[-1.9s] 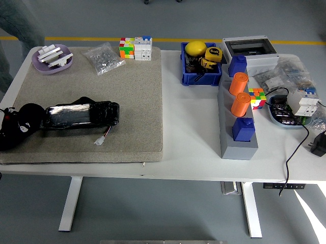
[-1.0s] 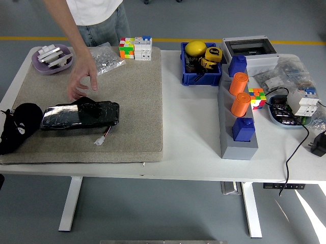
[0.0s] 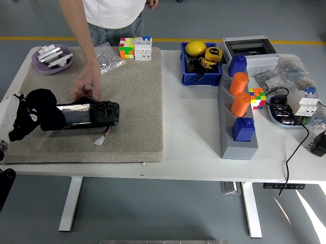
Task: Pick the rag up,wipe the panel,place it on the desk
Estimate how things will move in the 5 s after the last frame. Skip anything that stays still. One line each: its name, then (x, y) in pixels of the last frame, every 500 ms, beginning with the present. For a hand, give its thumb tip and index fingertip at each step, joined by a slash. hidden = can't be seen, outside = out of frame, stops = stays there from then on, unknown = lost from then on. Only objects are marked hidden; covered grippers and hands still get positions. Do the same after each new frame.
black cloth rag: (36, 114) (55, 114) (75, 114) (93, 114) (102, 114) (96, 113) (76, 112) (58, 113) (43, 115) (45, 116) (69, 114)
left robot hand: (27, 121)/(32, 105) (45, 121)/(52, 105) (65, 122)/(74, 106) (84, 123)/(95, 108) (94, 123)/(106, 108) (89, 121)/(99, 106) (68, 120)/(76, 104) (50, 121)/(56, 105) (35, 124)/(40, 107) (37, 125)/(42, 108) (61, 122)/(69, 106)
human hand on the left: (97, 99)/(76, 101) (88, 99)/(72, 101) (86, 99)/(70, 101) (88, 100)/(68, 101) (89, 100)/(70, 102) stops
human hand on the right: (148, 5)/(151, 9) (148, 5)/(149, 10) (147, 5)/(148, 8) (147, 5)/(148, 8) (147, 5)/(148, 9) (149, 5)/(149, 10) (151, 6)/(151, 10) (151, 7)/(151, 11) (151, 8)/(151, 12) (151, 12)/(152, 16) (157, 36)/(161, 40)

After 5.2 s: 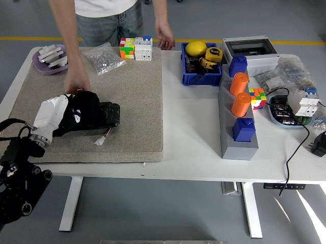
black cloth rag: (79, 113) (104, 114) (108, 115) (91, 114) (71, 113) (49, 113) (36, 112) (36, 114) (54, 113) (82, 113) (102, 115)
left robot hand: (71, 121)/(80, 105) (97, 123)/(109, 108) (100, 123)/(113, 109) (83, 123)/(94, 107) (64, 122)/(72, 106) (42, 121)/(49, 105) (30, 120)/(35, 104) (30, 122)/(36, 105) (47, 121)/(54, 105) (75, 122)/(84, 106) (94, 124)/(106, 109)
human hand on the right: (159, 45)/(165, 49) (162, 53)/(177, 51) stops

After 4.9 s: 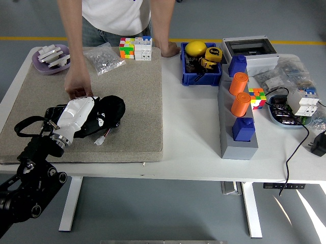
black cloth rag: (100, 115) (106, 114) (93, 113) (75, 112) (60, 112) (44, 115) (25, 118) (23, 120) (23, 124) (21, 125) (21, 126)
left robot hand: (93, 124)/(104, 109) (99, 123)/(112, 108) (85, 122)/(96, 106) (69, 120)/(78, 104) (52, 121)/(59, 104) (36, 123)/(41, 106) (20, 125)/(24, 109) (17, 127)/(21, 112) (15, 130)/(21, 111) (8, 129)/(17, 103) (2, 124)/(11, 94)
human hand on the left: (91, 100)/(73, 102) (91, 100)/(73, 103) (91, 100)/(73, 102) (91, 100)/(73, 102) (91, 101)/(73, 102) (90, 100)/(72, 102) (76, 75)/(61, 80) (37, 3)/(31, 11) outside outside outside
human hand on the right: (162, 53)/(178, 51) (162, 53)/(178, 51) (162, 53)/(178, 51) (162, 53)/(178, 51) (162, 53)/(178, 51) (162, 53)/(178, 51) (157, 49)/(171, 48) (141, 36)/(150, 38) outside outside outside

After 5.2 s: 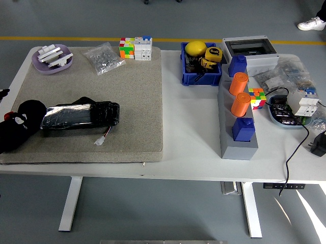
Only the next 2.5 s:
left robot hand: (0, 123)/(9, 90) (0, 126)/(11, 95) (0, 129)/(9, 98) (0, 130)/(6, 100) (0, 129)/(6, 99) (0, 129)/(9, 99)

